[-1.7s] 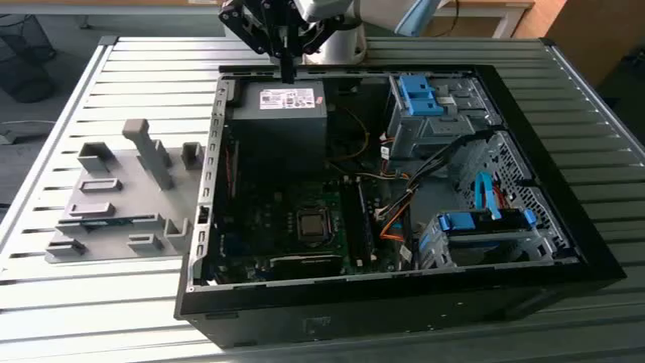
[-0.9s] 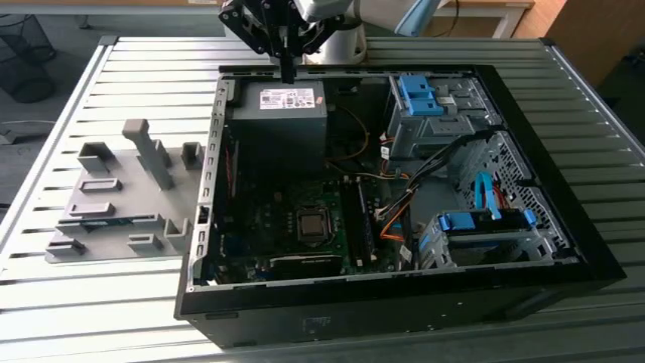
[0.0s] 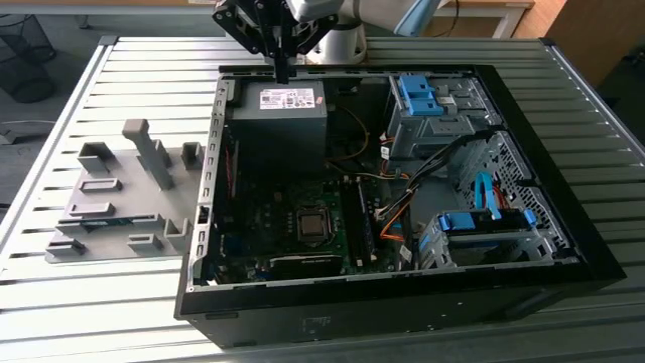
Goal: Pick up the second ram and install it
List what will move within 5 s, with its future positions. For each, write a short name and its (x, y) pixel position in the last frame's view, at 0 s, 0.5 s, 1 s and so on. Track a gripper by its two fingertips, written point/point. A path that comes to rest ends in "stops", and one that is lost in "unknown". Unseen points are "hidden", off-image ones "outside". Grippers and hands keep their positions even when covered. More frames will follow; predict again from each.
gripper: (284, 85)/(284, 85) (280, 85)/(279, 85) (276, 85)/(276, 85) (273, 85)/(272, 85) (268, 86)/(268, 86) (264, 86)/(264, 86) (260, 86)/(260, 86) (256, 86)/(256, 86) (252, 86)/(252, 86) (248, 86)/(248, 86) (244, 86)/(244, 86)

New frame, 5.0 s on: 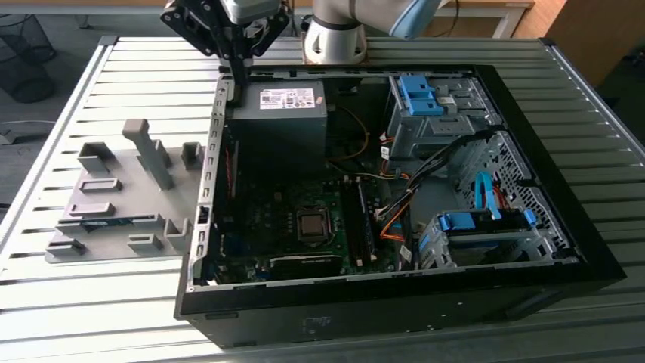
gripper: (244, 86)/(244, 86) (239, 87)/(238, 87) (234, 87)/(233, 87) (228, 87)/(227, 87) (222, 87)/(221, 87) (216, 87)/(215, 87) (209, 88)/(209, 88) (200, 88)/(200, 88) (189, 91)/(189, 91) (180, 95)/(179, 95) (165, 95)/(165, 95)

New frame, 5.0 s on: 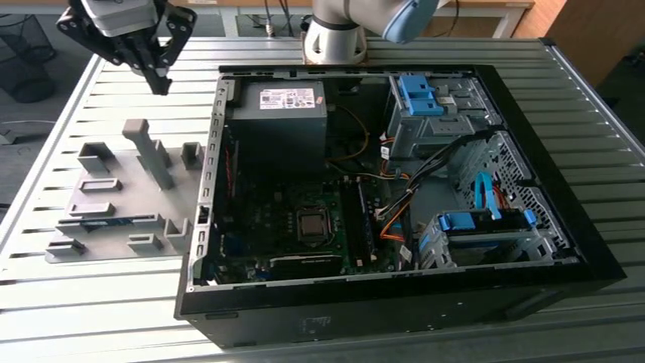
gripper: (165, 95)/(165, 95) (152, 96)/(151, 96) (138, 100)/(138, 100) (128, 105)/(127, 105) (113, 109)/(112, 109) (93, 110)/(92, 110) (74, 112)/(73, 112) (63, 116)/(62, 116) (48, 120)/(48, 120) (41, 121)/(40, 121) (41, 121)/(40, 121)

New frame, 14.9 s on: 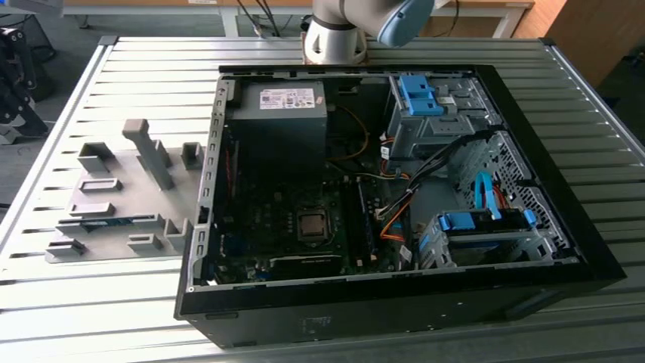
gripper: (41, 136)/(41, 137) (41, 137)/(41, 138) (44, 132)/(39, 144) (51, 132)/(40, 153) (54, 137)/(43, 158) (57, 143)/(46, 164) (61, 149)/(50, 170) (63, 155)/(52, 176) (65, 160)/(55, 181) (67, 165)/(57, 185) (66, 170)/(56, 191)

